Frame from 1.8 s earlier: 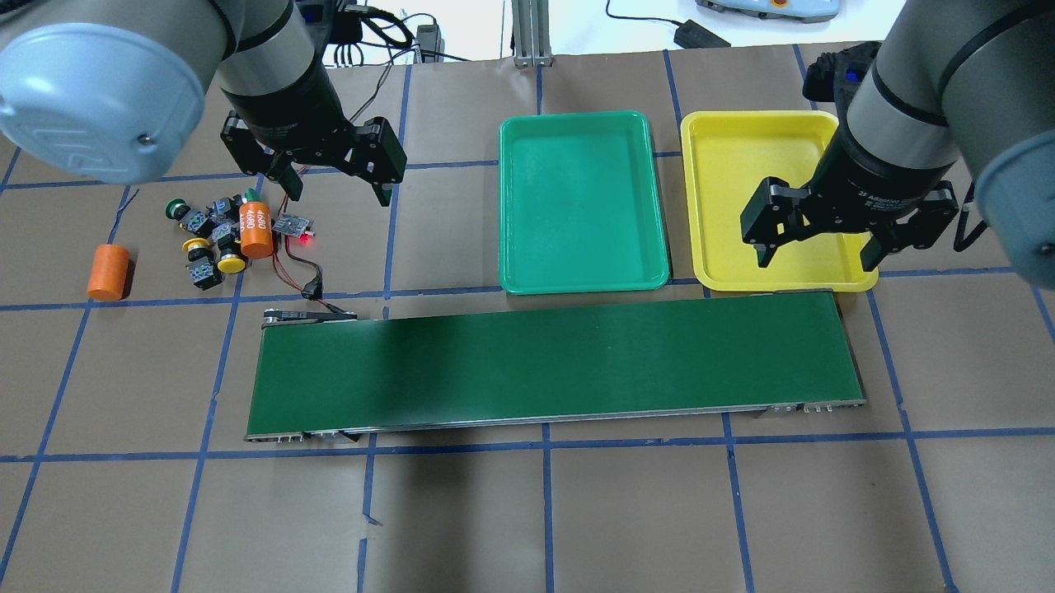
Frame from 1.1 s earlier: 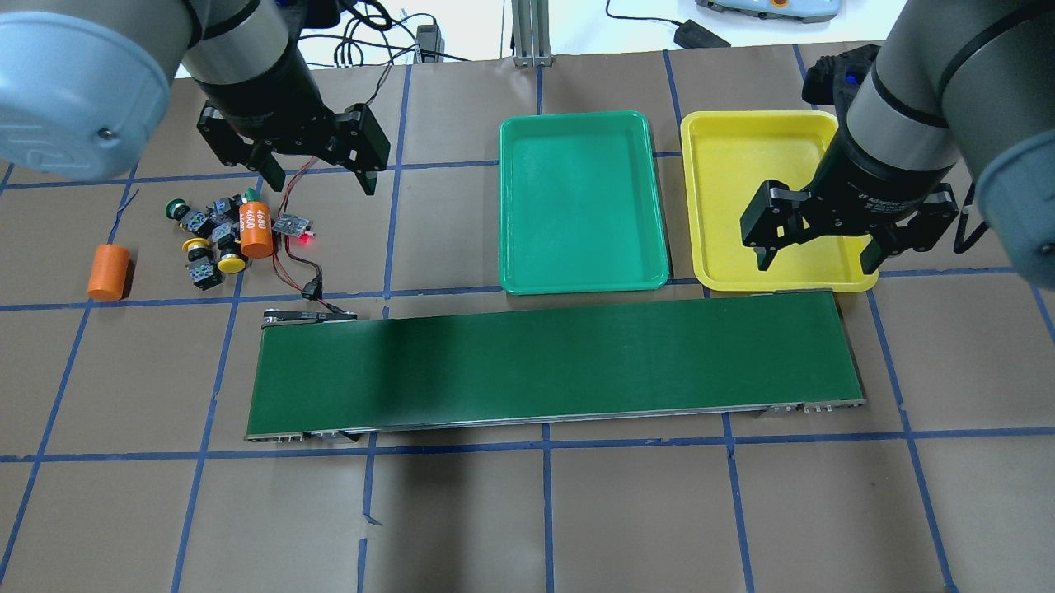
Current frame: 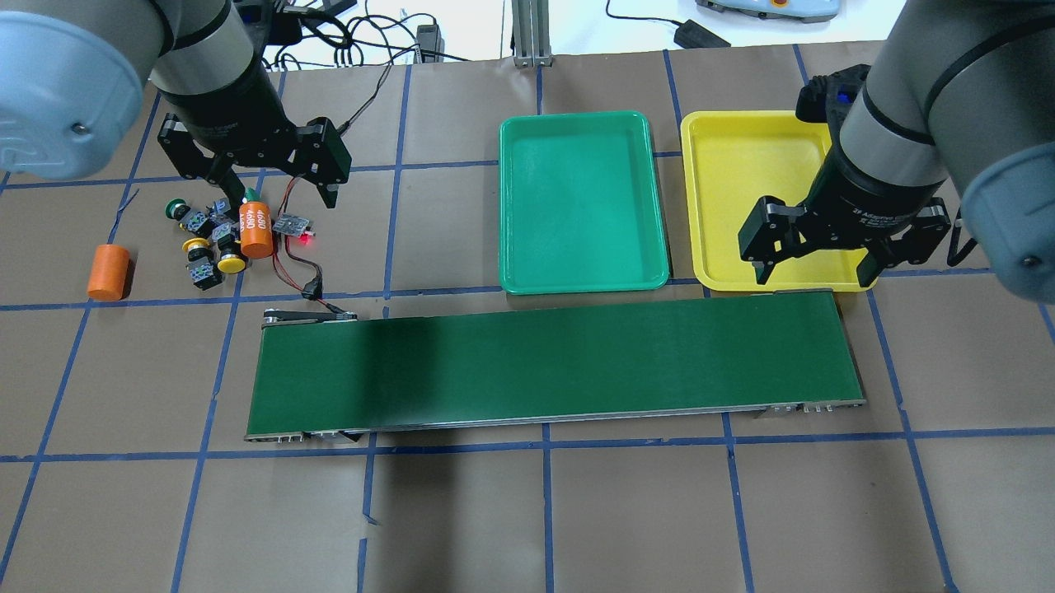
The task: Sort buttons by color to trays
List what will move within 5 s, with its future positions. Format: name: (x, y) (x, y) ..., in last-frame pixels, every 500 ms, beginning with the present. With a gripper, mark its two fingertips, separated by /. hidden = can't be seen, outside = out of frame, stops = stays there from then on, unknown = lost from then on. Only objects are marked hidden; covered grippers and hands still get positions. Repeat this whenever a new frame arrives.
plain orange cylinder: (109, 272) (109, 272) (109, 272) (109, 272) (109, 272) (105, 268) (112, 260) (189, 274) (248, 316) (289, 344) (328, 352)
robot's left gripper: (246, 199)/(331, 201) (214, 196)/(297, 199) (67, 189)/(140, 191) (66, 213)/(122, 217) (88, 250)/(138, 254) (102, 269)/(133, 271) (102, 254)/(129, 258) (203, 262)/(229, 276) (269, 312)/(278, 342) (303, 329)/(301, 362) (315, 312)/(312, 369)
robot's right gripper: (762, 275)/(855, 279) (762, 276)/(855, 279) (762, 277)/(855, 281) (761, 281)/(854, 286) (761, 284)/(854, 289) (761, 295)/(853, 300) stops

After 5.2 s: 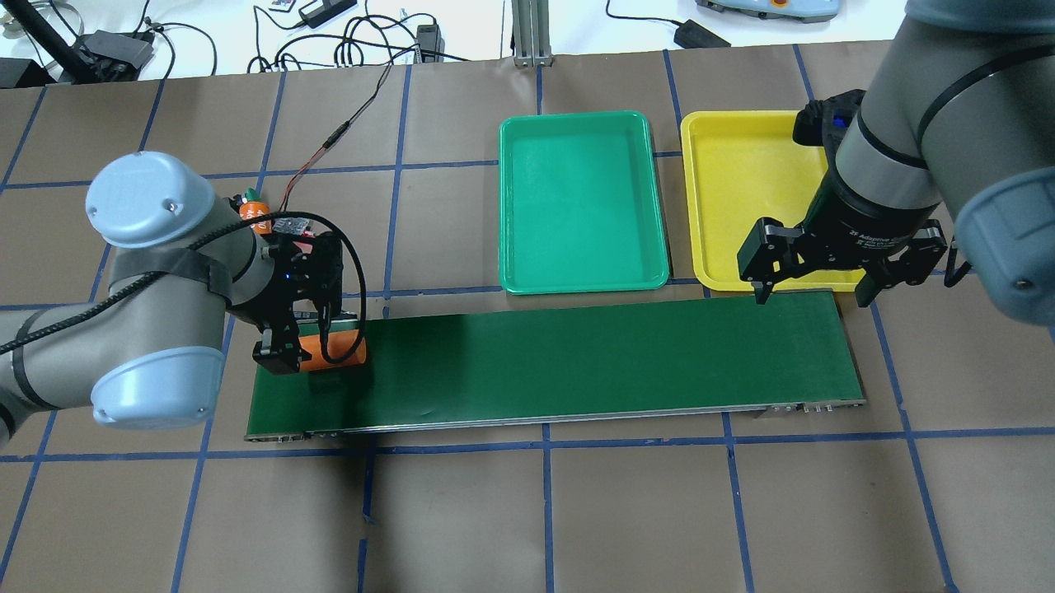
plain orange cylinder: (331, 351) (342, 352) (352, 351) (364, 351) (381, 349) (393, 349) (405, 349) (416, 348) (428, 348) (440, 347) (452, 346)
yellow push button: hidden (201, 264) (201, 264) (201, 264) (202, 263) (211, 264) (235, 297) (259, 330) (283, 361) (308, 357) (332, 354)
robot's left gripper: (306, 290)/(306, 355) (220, 187)/(247, 242) (176, 182)/(212, 218) (169, 224)/(188, 261) (186, 248)/(201, 284) (200, 253)/(214, 282) (180, 253)/(201, 280) (182, 312)/(223, 326) (263, 361)/(314, 365) (286, 359)/(340, 353) (247, 280)/(311, 273)
robot's right gripper: (761, 296)/(854, 299) (761, 295)/(854, 299) (762, 297)/(855, 302) (764, 300)/(857, 304) (773, 301)/(867, 303) (779, 296)/(874, 297) stops

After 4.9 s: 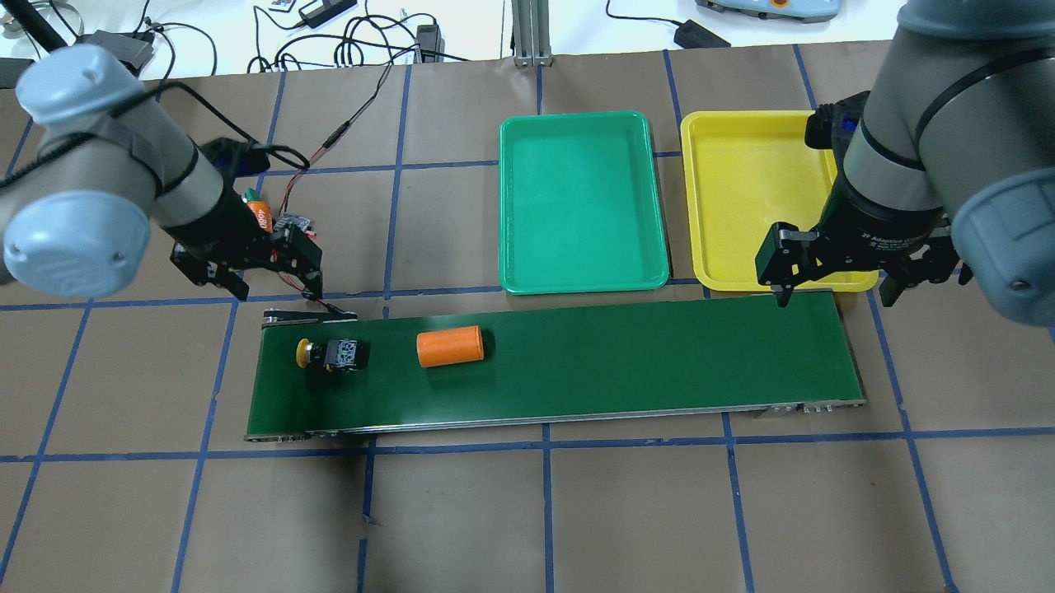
plain orange cylinder: (450, 346) (463, 345) (476, 344) (486, 344) (501, 343) (512, 343) (525, 341) (540, 340) (555, 339) (569, 338) (579, 338)
yellow push button: (330, 354) (344, 354) (357, 353) (367, 352) (382, 351) (393, 351) (405, 351) (419, 350) (433, 349) (447, 348) (457, 348)
robot's left gripper: (251, 294)/(316, 287) (219, 203)/(272, 208) (214, 192)/(243, 222) (175, 192)/(198, 223) (174, 209)/(205, 233) (167, 198)/(200, 223) (158, 195)/(192, 220) (168, 205)/(201, 230) (177, 217)/(207, 241) (165, 210)/(191, 229) (178, 251)/(217, 261)
robot's right gripper: (783, 298)/(878, 298) (783, 298)/(878, 299) (779, 285)/(874, 286) (776, 261)/(870, 262) (775, 259)/(869, 261) (775, 259)/(869, 262) (772, 263)/(865, 265) (726, 275)/(813, 281) (689, 292)/(774, 296) (682, 305)/(766, 308) (709, 304)/(795, 305)

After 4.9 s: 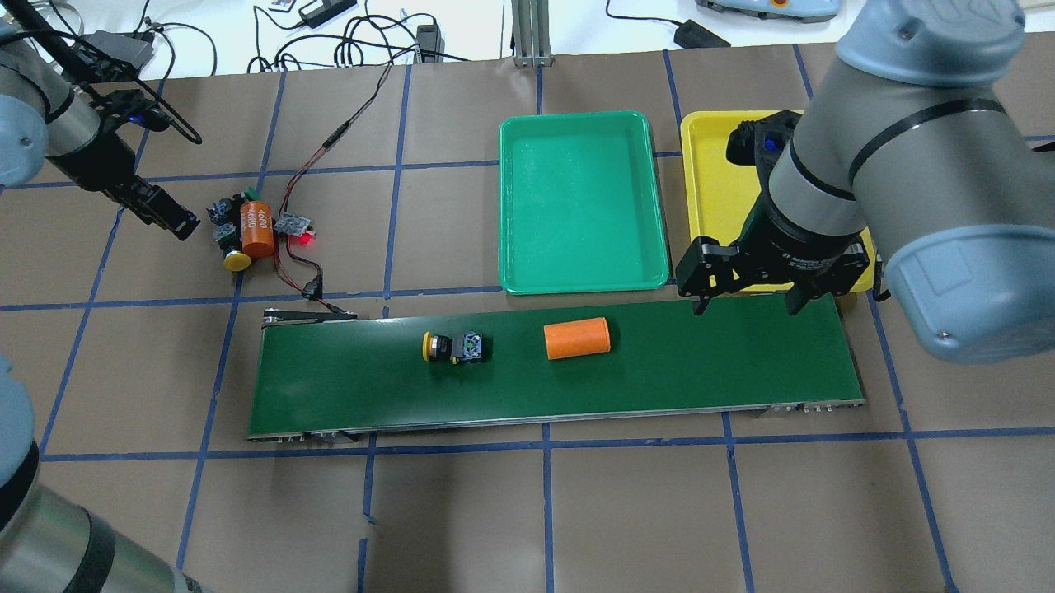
plain orange cylinder: (577, 338) (590, 337) (601, 336) (616, 335) (630, 334) (643, 333) (656, 333) (668, 333) (680, 331) (691, 330) (701, 330)
yellow push button: (455, 348) (468, 347) (479, 346) (494, 345) (508, 344) (520, 343) (532, 343) (544, 342) (556, 341) (567, 340) (578, 340)
green push button: (173, 219) (249, 290) (320, 343) (342, 350) (360, 354) (374, 354) (387, 354) (399, 352) (411, 352) (422, 352) (433, 351)
robot's left gripper: (169, 240)/(205, 251) (257, 338)/(307, 332) (313, 363)/(365, 351) (297, 323)/(358, 318) (226, 229)/(279, 236) (217, 193)/(254, 215) (244, 205)/(262, 238) (250, 214)/(263, 250) (247, 216)/(260, 252) (235, 209)/(248, 247) (239, 210)/(246, 250)
robot's right gripper: (706, 305)/(792, 306) (718, 299)/(806, 308) (719, 291)/(802, 325) (719, 288)/(800, 327) (722, 283)/(795, 335) (720, 279)/(776, 345) (698, 278)/(742, 349) (695, 281)/(729, 355) (684, 259)/(711, 332) (650, 265)/(676, 333) (608, 272)/(631, 333)

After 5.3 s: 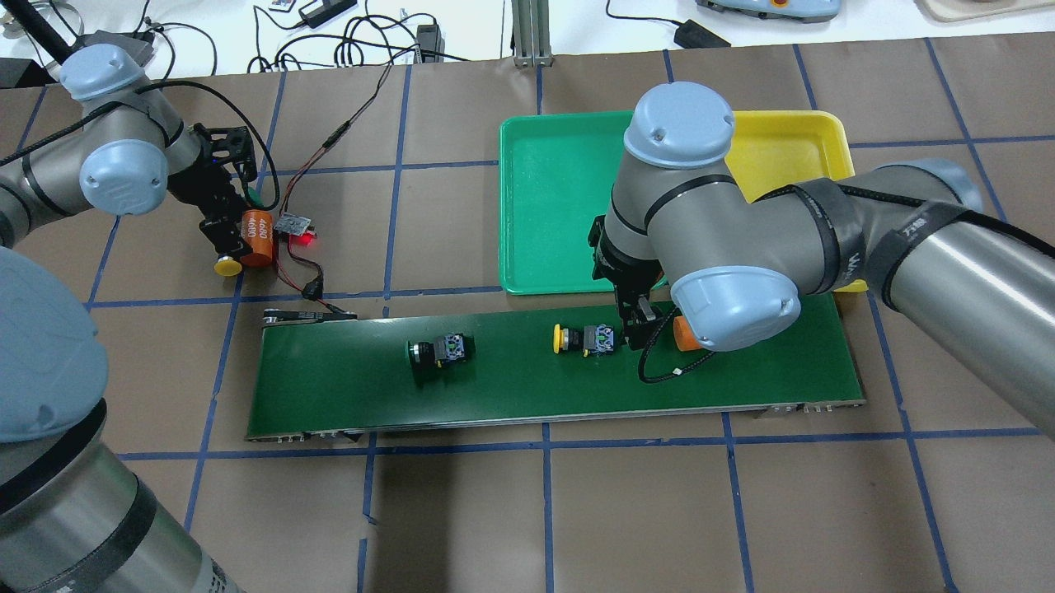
plain orange cylinder: (709, 329) hidden hidden hidden hidden hidden (784, 323) (797, 321) (810, 320) (827, 319) (847, 319)
yellow push button: (585, 339) (598, 337) (611, 335) (625, 333) (674, 283) (724, 233) (764, 196) (773, 203) (783, 209) hidden hidden
green push button: (440, 351) (453, 350) (465, 350) (478, 349) (489, 348) (501, 347) (512, 346) (524, 345) (536, 344) (548, 344) (559, 343)
orange cylinder marked 4680: (256, 239) (256, 239) (256, 239) (256, 239) (257, 252) (258, 266) (268, 284) (308, 314) (347, 344) (365, 354) (376, 359)
robot's left gripper: (245, 214)/(250, 254) (244, 212)/(249, 252) (244, 213)/(250, 253) (250, 216)/(255, 257) (251, 219)/(259, 256) (228, 244)/(264, 265) (259, 295)/(315, 295) (311, 363)/(371, 353) (315, 341)/(378, 329) (250, 268)/(314, 256) (205, 217)/(259, 210)
robot's right gripper: (603, 286)/(625, 345) (606, 297)/(626, 357) (615, 322)/(636, 379) (627, 321)/(638, 347) (655, 239)/(666, 266) (720, 189)/(734, 214) (767, 182)/(783, 204) (787, 184)/(804, 206) (785, 169)/(822, 215) (758, 165)/(803, 214) (733, 209)/(787, 261)

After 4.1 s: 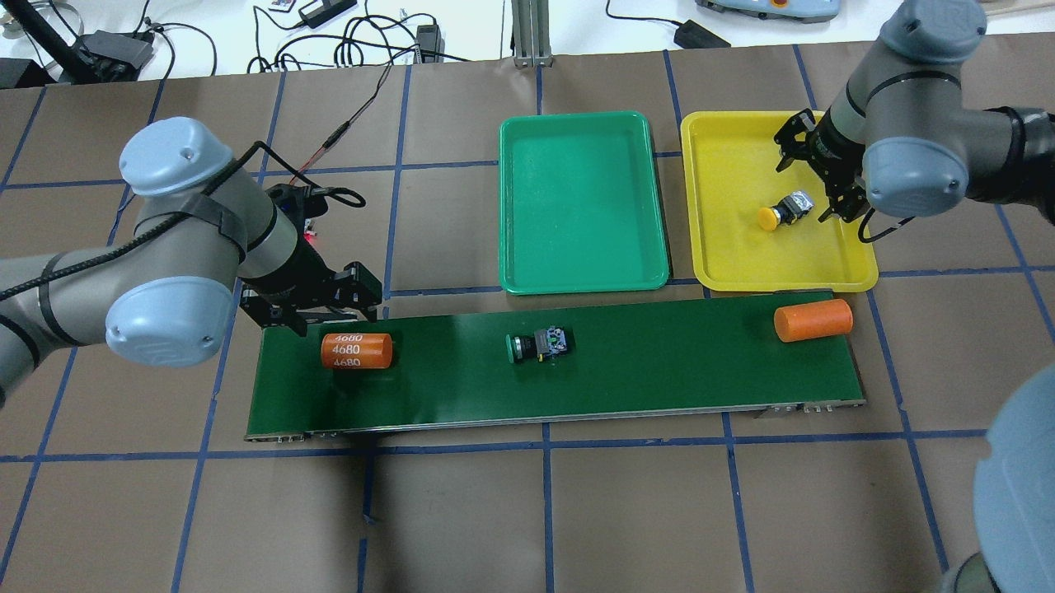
plain orange cylinder: (813, 320) (832, 319) (851, 318) (870, 318) (926, 361) (982, 404) (1031, 442) (1040, 458) (1049, 461) (1053, 452) hidden
green push button: (539, 344) (550, 344) (562, 343) (573, 343) (585, 342) (598, 341) (608, 341) (621, 342) (626, 319) (611, 217) (611, 206)
orange cylinder marked 4680: (356, 351) (368, 355) (379, 360) (390, 364) (402, 363) (414, 361) (425, 361) (438, 361) (447, 359) (463, 359) (475, 357)
yellow push button: hidden hidden hidden (226, 250) (229, 261) (232, 272) (253, 288) (316, 323) (327, 345) (341, 355) (362, 365)
robot's left gripper: (309, 330)/(372, 317) (231, 252)/(293, 241) (207, 214)/(259, 207) (210, 223)/(258, 217) (207, 233)/(250, 227) (229, 239)/(246, 236) (246, 261)/(266, 257) (307, 298)/(330, 294) (308, 325)/(330, 316) (316, 340)/(337, 327) (332, 356)/(351, 339)
robot's right gripper: (785, 168)/(823, 215) (745, 171)/(794, 219) (722, 219)/(775, 273) (657, 261)/(700, 318) (629, 286)/(665, 344) (621, 306)/(655, 361) (618, 306)/(649, 360) (621, 328)/(646, 368) (629, 292)/(646, 317) (613, 204)/(628, 228) (612, 195)/(626, 216)

